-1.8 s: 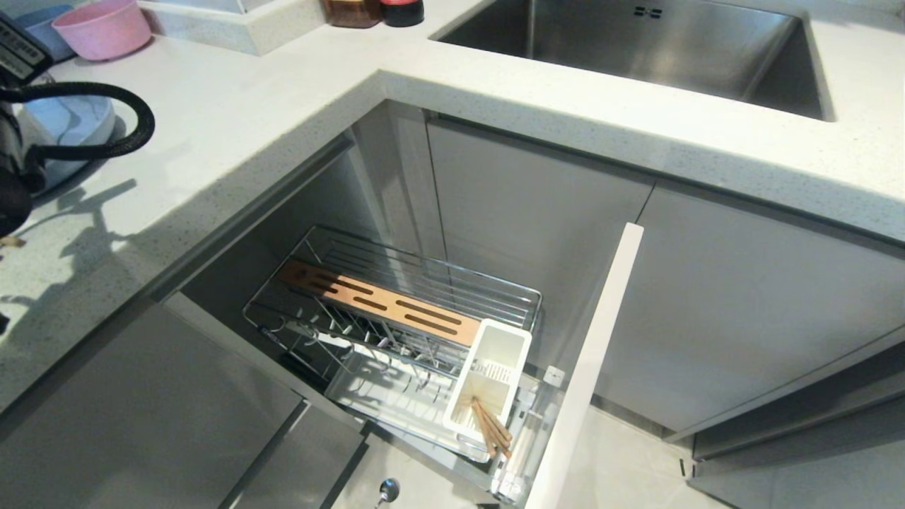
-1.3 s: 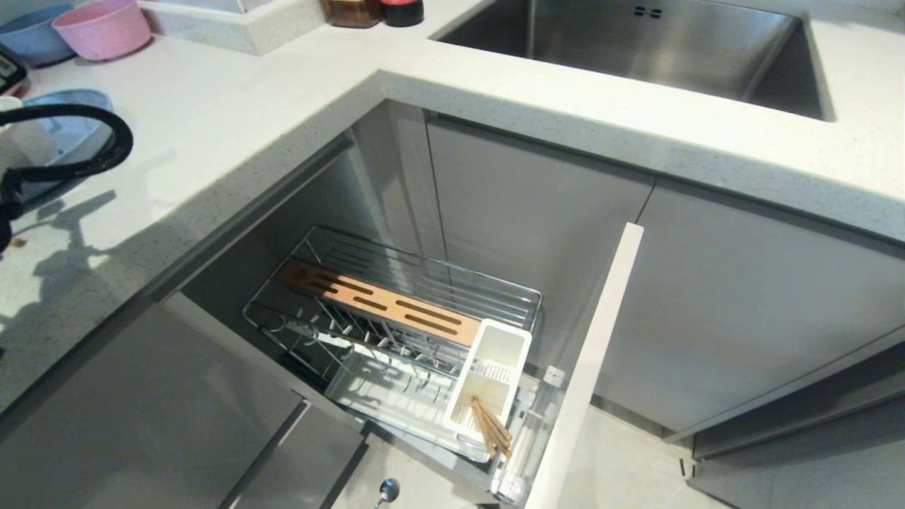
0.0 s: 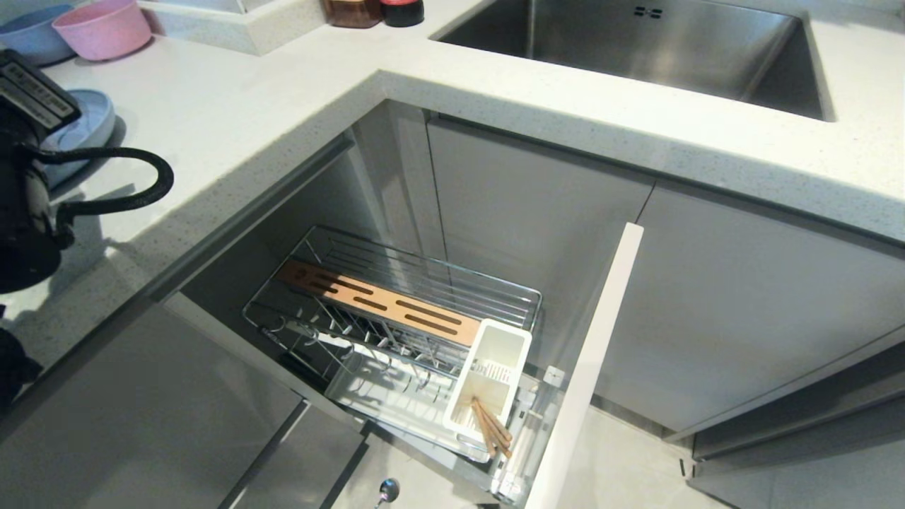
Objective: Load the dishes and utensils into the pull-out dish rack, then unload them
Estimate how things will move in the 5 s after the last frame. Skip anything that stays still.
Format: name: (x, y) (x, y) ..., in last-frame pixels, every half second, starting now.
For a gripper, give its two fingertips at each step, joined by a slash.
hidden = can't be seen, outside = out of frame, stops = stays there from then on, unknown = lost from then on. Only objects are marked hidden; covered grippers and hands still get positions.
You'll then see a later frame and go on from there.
robot's left gripper: outside outside outside outside outside outside (404, 91)/(406, 90) (519, 281)/(521, 281) (587, 340)/(589, 340) (612, 332)/(614, 332) (640, 382)/(642, 382)

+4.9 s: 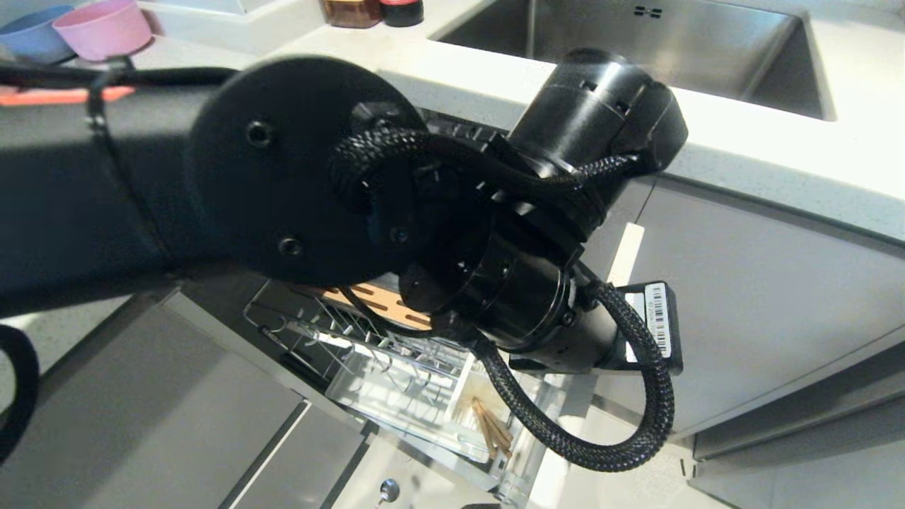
pull-out dish rack drawer: (438, 359) (427, 355) (404, 345) (372, 332) (361, 326) (345, 316) (326, 301) (315, 291) (309, 284) (303, 276) (303, 276)
robot's left gripper: (641, 377)/(643, 377) (615, 388)/(617, 388) (567, 345)/(569, 346) (516, 314)/(518, 315) (477, 295)/(479, 295) (443, 272)/(444, 272) (398, 251)/(400, 252) (369, 242)/(370, 242) (335, 236)/(336, 236) (340, 231)/(342, 232) (328, 188)/(330, 188)

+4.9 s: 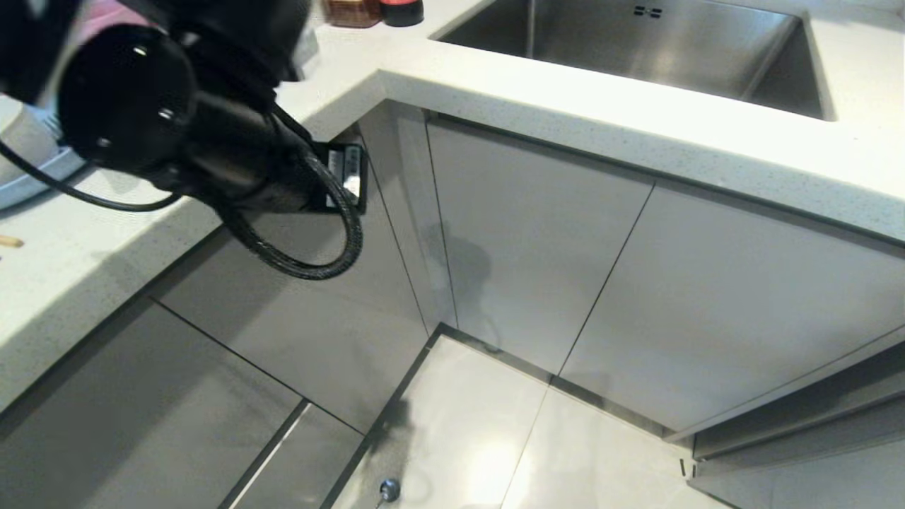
pull-out dish rack drawer: (303, 276) (303, 276) (303, 276) (303, 276) (303, 276) (303, 276) (303, 276) (305, 277) (314, 283) (324, 290) (337, 304)
robot's left gripper: (335, 200)/(336, 200) (164, 51)/(166, 50) outside outside outside outside outside outside stops

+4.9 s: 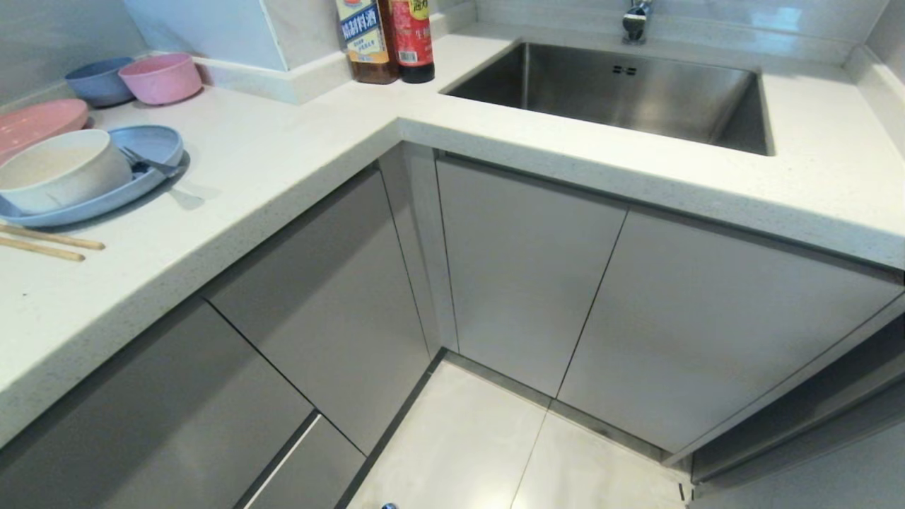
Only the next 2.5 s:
pull-out dish rack drawer: (334, 297) (347, 323) (359, 348) (368, 372) (375, 391) (376, 393)

